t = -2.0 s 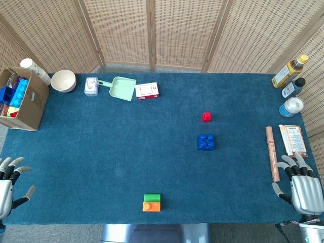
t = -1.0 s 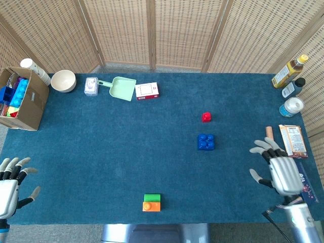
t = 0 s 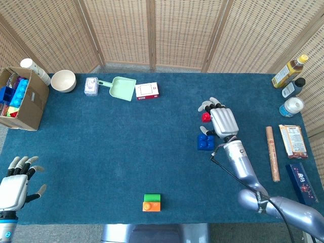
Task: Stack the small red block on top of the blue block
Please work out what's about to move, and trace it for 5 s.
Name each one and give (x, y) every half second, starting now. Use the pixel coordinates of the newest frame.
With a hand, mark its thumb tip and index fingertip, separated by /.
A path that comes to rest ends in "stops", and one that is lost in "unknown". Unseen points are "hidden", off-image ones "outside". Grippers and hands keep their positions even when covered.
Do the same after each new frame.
left robot hand: (46, 185)/(44, 170) (46, 185)/(44, 170) (43, 186)/(42, 171) (43, 187)/(42, 171) (43, 187)/(42, 172) (43, 187)/(41, 172) (42, 188)/(40, 174) (41, 189)/(39, 175) (40, 189)/(38, 175) (40, 189)/(37, 176) (42, 189)/(40, 175)
right robot hand: (201, 127)/(199, 110) (198, 121)/(196, 105) (199, 123)/(196, 106) (203, 123)/(199, 106) (205, 123)/(201, 106) (205, 123)/(201, 107) (205, 122)/(202, 108) (206, 122)/(203, 110) (205, 122)/(203, 111) stops

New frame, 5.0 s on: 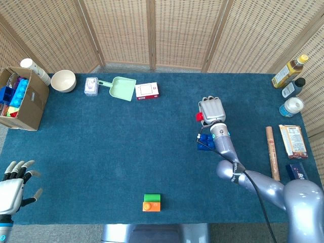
small red block: (200, 116) (214, 125) (219, 138) (214, 143) stops
left robot hand: (42, 189)/(40, 175) (49, 186)/(49, 173) (52, 187)/(52, 174) (52, 188)/(52, 175) (52, 188)/(51, 175) stops
right robot hand: (202, 122)/(200, 109) (216, 131)/(215, 117) (222, 144)/(220, 130) (216, 149)/(214, 136) (216, 150)/(214, 137) (216, 150)/(215, 137) (215, 149)/(213, 137) (214, 149)/(212, 136) (212, 149)/(210, 136) (213, 149)/(210, 136) (213, 148)/(211, 132)

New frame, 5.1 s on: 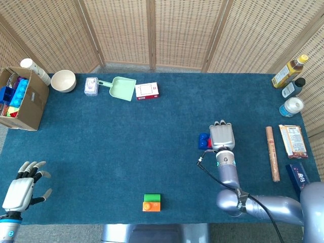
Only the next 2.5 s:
left robot hand: (51, 189)/(50, 177) (48, 188)/(47, 175) (44, 188)/(43, 175) (38, 190)/(36, 177) (32, 194)/(30, 180) (28, 195)/(25, 182)
right robot hand: (214, 148)/(211, 132) (220, 140)/(220, 125) (229, 136)/(229, 123) (252, 149)/(252, 135) (279, 167)/(281, 154) (287, 176)/(290, 164)

